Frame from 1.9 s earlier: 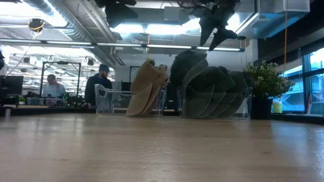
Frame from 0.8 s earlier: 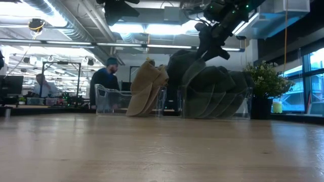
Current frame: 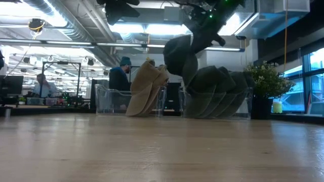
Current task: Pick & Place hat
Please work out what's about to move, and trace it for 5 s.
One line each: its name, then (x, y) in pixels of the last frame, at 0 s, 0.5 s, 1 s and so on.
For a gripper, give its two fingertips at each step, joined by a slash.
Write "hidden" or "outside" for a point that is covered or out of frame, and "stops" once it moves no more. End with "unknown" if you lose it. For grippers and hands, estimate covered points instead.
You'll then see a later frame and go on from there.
dark green baseball cap: (181, 58) (180, 75) (183, 80) (184, 82) stops
tan baseball cap: hidden hidden hidden hidden hidden hidden hidden hidden (323, 110) (281, 78) (211, 25)
robot's left gripper: (138, 15)/(138, 5) (138, 15)/(138, 5) (138, 15)/(138, 5) (138, 16)/(138, 5) (139, 18)/(139, 9) (139, 18)/(139, 9) (139, 18)/(139, 9) (139, 19)/(139, 10) (140, 19)/(140, 10) (137, 13)/(138, 5) outside
robot's right gripper: (191, 54)/(191, 54) (187, 71)/(187, 71) (185, 73)/(190, 76) (189, 35)/(197, 40) (230, 6)/(230, 21) outside/(315, 67) outside outside outside (278, 48)/(276, 50) outside

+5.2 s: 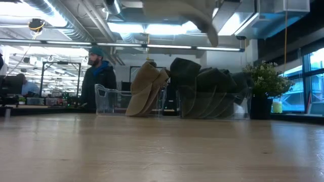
tan baseball cap: (183, 4) (163, 17) (143, 30) (143, 24) (147, 29) (148, 33) (134, 43) (137, 33) (139, 26) (135, 35) (136, 50)
robot's left gripper: outside outside outside outside outside outside (142, 2)/(142, 1) outside outside (130, 6)/(130, 6) (132, 30)/(132, 30)
robot's right gripper: outside outside outside outside outside outside outside/(169, 0) outside outside outside outside

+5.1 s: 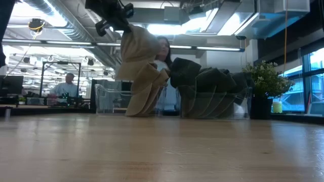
tan baseball cap: (137, 53) (133, 60) (129, 68) (129, 70) (131, 73) (132, 76) (130, 80) (126, 84) (123, 86) stops
robot's left gripper: (131, 29)/(131, 29) (124, 26)/(123, 26) (127, 46)/(127, 46) (133, 47)/(133, 48) (138, 50)/(137, 50) (140, 56)/(139, 56) (138, 57)/(136, 57) (137, 39)/(130, 41) (143, 15)/(136, 11) outside outside

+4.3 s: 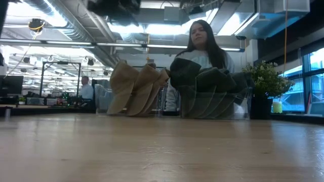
robot's left gripper: outside outside outside outside outside (88, 13)/(84, 5) (86, 34)/(83, 27) (87, 43)/(84, 37) stops
robot's right gripper: outside outside outside outside (265, 0)/(258, 14) (272, 17)/(262, 29) (263, 30)/(255, 42) (261, 36)/(254, 46) stops

